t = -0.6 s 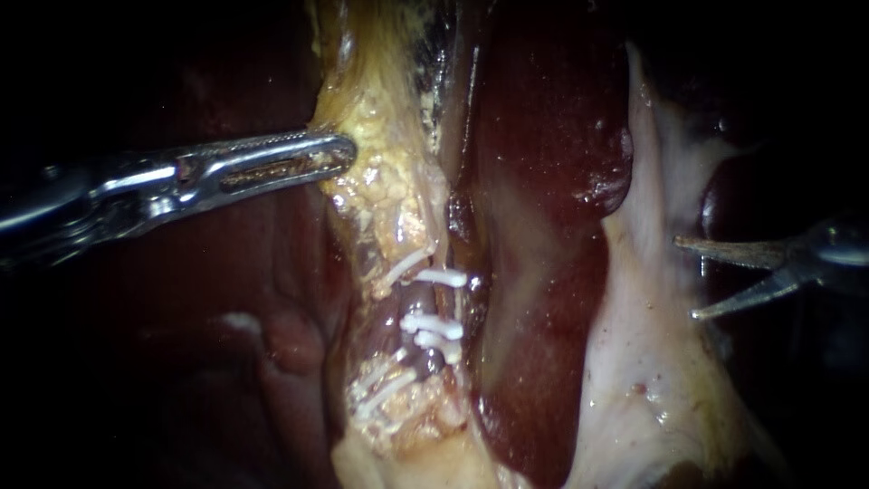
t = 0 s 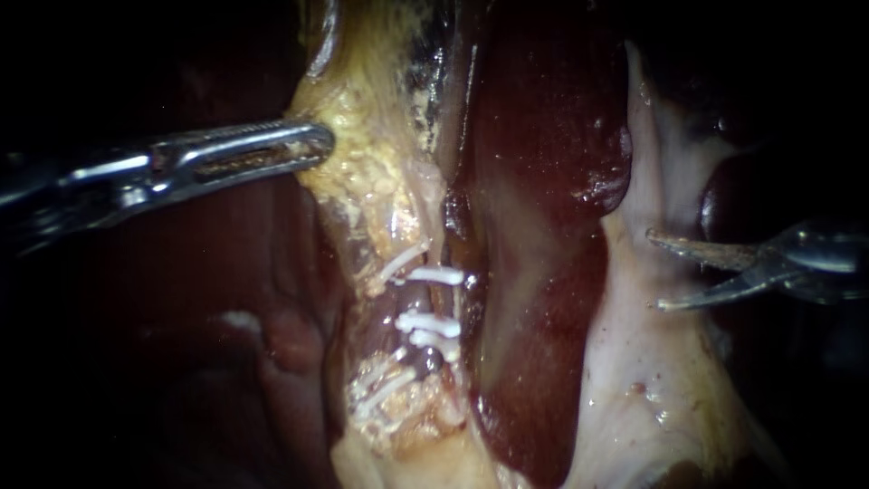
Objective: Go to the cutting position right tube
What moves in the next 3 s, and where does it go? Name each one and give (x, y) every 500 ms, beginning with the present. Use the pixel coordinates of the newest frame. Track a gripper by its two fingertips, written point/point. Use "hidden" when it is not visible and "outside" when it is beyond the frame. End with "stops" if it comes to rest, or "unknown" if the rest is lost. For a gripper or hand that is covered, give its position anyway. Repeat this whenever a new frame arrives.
yellowish gallbladder with clipped tubes: (373, 136) (359, 132) (345, 128) (334, 125) stops
left gripper: (331, 134)/(329, 148) (303, 122)/(300, 136) (274, 109)/(271, 124) (251, 99)/(248, 114) (250, 98)/(247, 113) stops
right gripper: (646, 235)/(659, 306) (564, 252)/(568, 314) (482, 269)/(477, 322) (414, 285)/(403, 332) (397, 294)/(391, 345) (365, 297)/(373, 347) (343, 303)/(356, 353)

